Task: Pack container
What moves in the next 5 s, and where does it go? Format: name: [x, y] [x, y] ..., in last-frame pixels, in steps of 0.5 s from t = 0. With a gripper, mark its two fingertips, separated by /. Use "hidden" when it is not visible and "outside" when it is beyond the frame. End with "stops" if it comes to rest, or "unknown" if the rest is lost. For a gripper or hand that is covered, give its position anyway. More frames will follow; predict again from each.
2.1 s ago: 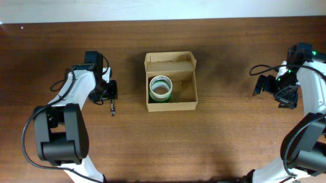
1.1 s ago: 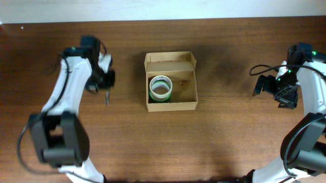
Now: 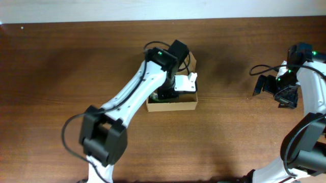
cardboard box with hinged lid: [171, 82] [171, 82] [170, 82] [170, 82] [170, 82] [170, 82] [170, 82] [171, 75] [170, 81] [169, 87] [169, 90]
robot's left gripper: [170, 96]/[170, 96] [170, 96]/[171, 103] [168, 70]/[172, 82] [88, 43]/[104, 47] [89, 59]/[98, 57] [122, 63]/[122, 63] [144, 69]/[144, 69] [152, 60]/[152, 60] [154, 51]/[154, 51] [151, 48]/[151, 48] [148, 75]/[148, 75]
robot's right gripper: [254, 95]/[278, 106] [254, 95]/[278, 106] [254, 95]/[278, 106] [252, 86]/[274, 97] [252, 72]/[269, 84] [227, 70]/[227, 70] [199, 69]/[199, 69] [192, 63]/[192, 63] [189, 55]/[189, 55] [185, 52]/[185, 52] [190, 70]/[190, 70]

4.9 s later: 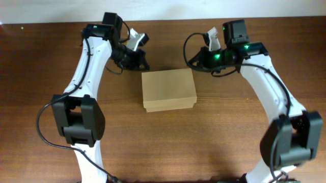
robot's left gripper: [149, 69]/[149, 69] [149, 82]/[149, 82] [152, 92]/[152, 92] [154, 93]/[154, 93] [128, 63]/[136, 66] [81, 69]/[93, 71] [62, 75]/[99, 80] stops
robot's right gripper: [189, 65]/[189, 65] [194, 84]/[194, 84] [194, 88]/[194, 88] [193, 91]/[193, 91] [216, 62]/[216, 62] [252, 66]/[252, 66] [263, 97]/[304, 93] [260, 96]/[301, 92] [299, 86]/outside [255, 115]/[283, 123] [243, 122]/[268, 129]

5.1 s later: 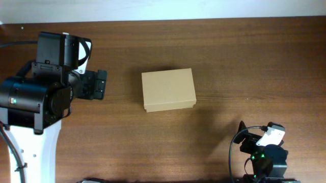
robot's left gripper: [62, 75]/[99, 80] [62, 75]/[99, 80] [62, 75]/[99, 80] [41, 105]/[80, 112] [27, 73]/[72, 66] [59, 103]/[93, 98] [59, 112]/[92, 105] [70, 116]/[100, 112] stops

